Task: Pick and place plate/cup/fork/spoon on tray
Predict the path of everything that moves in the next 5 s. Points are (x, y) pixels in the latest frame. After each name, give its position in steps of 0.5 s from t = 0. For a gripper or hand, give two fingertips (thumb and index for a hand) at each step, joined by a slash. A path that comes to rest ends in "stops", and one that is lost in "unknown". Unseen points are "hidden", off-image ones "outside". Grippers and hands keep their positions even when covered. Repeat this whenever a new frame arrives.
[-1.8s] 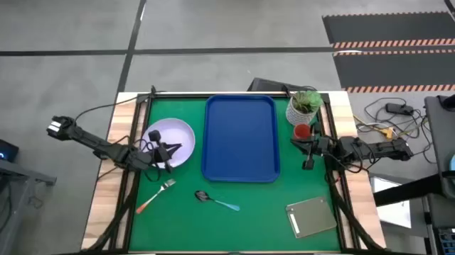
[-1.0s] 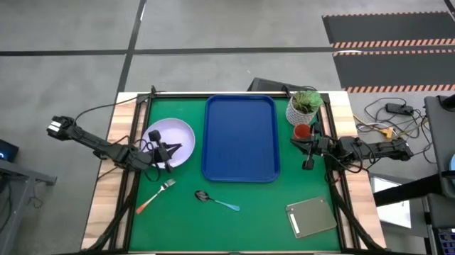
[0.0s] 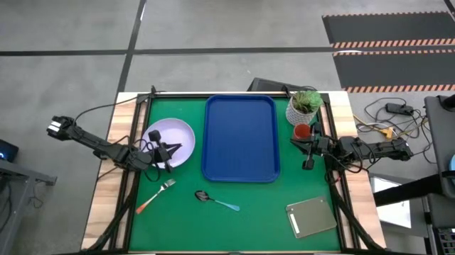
robot's left gripper: (181, 145)/(181, 145) (181, 145)/(181, 145) (181, 145)/(181, 145) (182, 142)/(182, 142) (185, 142)/(185, 142) (197, 146)/(197, 146) (184, 161)/(184, 161) stops
robot's right gripper: (289, 142)/(289, 142) (289, 142)/(289, 142) (291, 140)/(291, 140) (296, 135)/(296, 135) (315, 130)/(315, 130) (322, 126)/(322, 126) stops

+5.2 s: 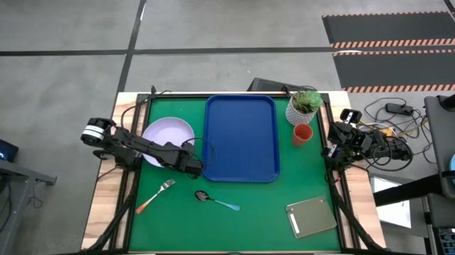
lavender plate: (168, 142) (174, 130) (207, 123) (227, 128) (234, 138) (237, 145) (232, 146) stops
robot's left gripper: (184, 158)/(184, 159) (188, 152)/(188, 152) (218, 144)/(218, 144) (240, 164)/(240, 164) (239, 168)/(239, 168) stops

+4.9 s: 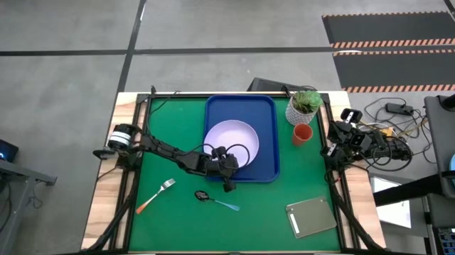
robot's left gripper: (237, 169)/(237, 169) (240, 170)/(240, 170) (241, 169)/(241, 170) (243, 166)/(244, 169) (240, 152)/(240, 152) (246, 166)/(246, 166) (253, 165)/(253, 165) (254, 160)/(254, 160) (250, 159)/(250, 159) (225, 163)/(225, 163) (203, 147)/(203, 147)
robot's right gripper: (325, 123)/(325, 123) (325, 123)/(325, 123) (325, 121)/(325, 121) (325, 121)/(325, 121) (325, 122)/(325, 122) (325, 121)/(325, 121) (325, 121)/(325, 121) (325, 121)/(325, 121) (298, 129)/(298, 129) (271, 144)/(271, 144) (261, 145)/(261, 145)

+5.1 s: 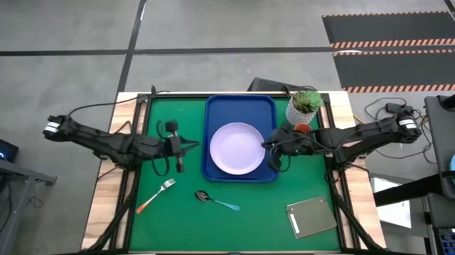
robot's left gripper: (200, 142)/(200, 142) (193, 134)/(193, 134) (194, 134)/(194, 134) (194, 134)/(194, 134) (194, 134)/(194, 134) (194, 134)/(194, 134) (195, 135)/(195, 135) (195, 135)/(195, 135) (196, 144)/(196, 144) (195, 140)/(195, 140) (195, 140)/(195, 140)
robot's right gripper: (261, 144)/(261, 144) (277, 143)/(277, 143) (292, 133)/(292, 133) (294, 132)/(298, 130) (293, 133)/(300, 129) (292, 135)/(298, 131) (295, 137)/(295, 136) (284, 133)/(284, 133) (258, 118)/(258, 118) (236, 107)/(236, 107) (227, 108)/(227, 108)

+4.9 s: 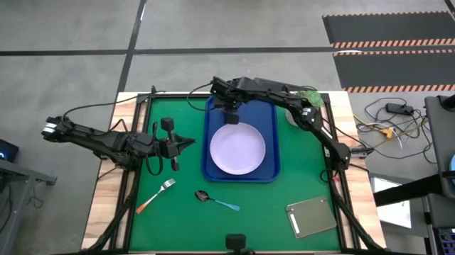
human hand: outside outside (248, 254)/(249, 246) (259, 253)/(261, 242) (259, 254)/(262, 247) (259, 254)/(262, 250) outside outside outside outside outside
robot's left gripper: (195, 140)/(195, 140) (195, 140)/(195, 140) (195, 140)/(195, 140) (196, 140)/(196, 140) (198, 141)/(198, 141) (198, 139)/(198, 139) (198, 139)/(198, 139) (197, 141)/(197, 141) (200, 157)/(200, 157) (196, 194)/(196, 194) (197, 201)/(197, 201)
robot's right gripper: (227, 107)/(227, 107) (225, 107)/(225, 106) (223, 106)/(224, 102) (233, 94)/(233, 94) (229, 100)/(229, 100) (225, 99)/(225, 99) (228, 107)/(228, 107) (221, 145)/(221, 145) (230, 178)/(230, 178) (243, 197)/(243, 197) (238, 199)/(238, 199)

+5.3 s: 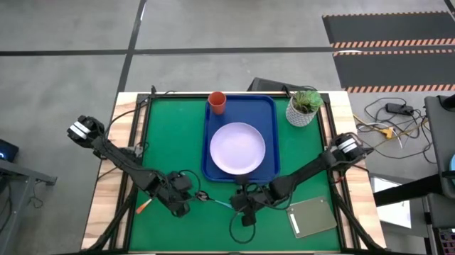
spoon with blue handle: (217, 200) (217, 200) (217, 200) (217, 200) (217, 201) (217, 202) (224, 193) (233, 165) (244, 124) (252, 108) (249, 106)
robot's left gripper: (190, 196)/(190, 196) (189, 188)/(189, 188) (187, 186)/(187, 186) (193, 191)/(193, 191) (190, 196)/(190, 196) (189, 200)/(189, 200) (190, 198)/(190, 198) (196, 174)/(196, 174) (198, 163)/(198, 163) (197, 157)/(197, 157) (197, 157)/(197, 157)
robot's right gripper: (228, 205)/(228, 203) (215, 213)/(215, 205) (213, 205)/(214, 198) (216, 203)/(217, 197) (214, 205)/(215, 201) (215, 204)/(215, 204) (223, 204)/(223, 204) (235, 159)/(235, 159) (245, 117)/(245, 117) (251, 106)/(251, 106) (246, 102)/(246, 102)

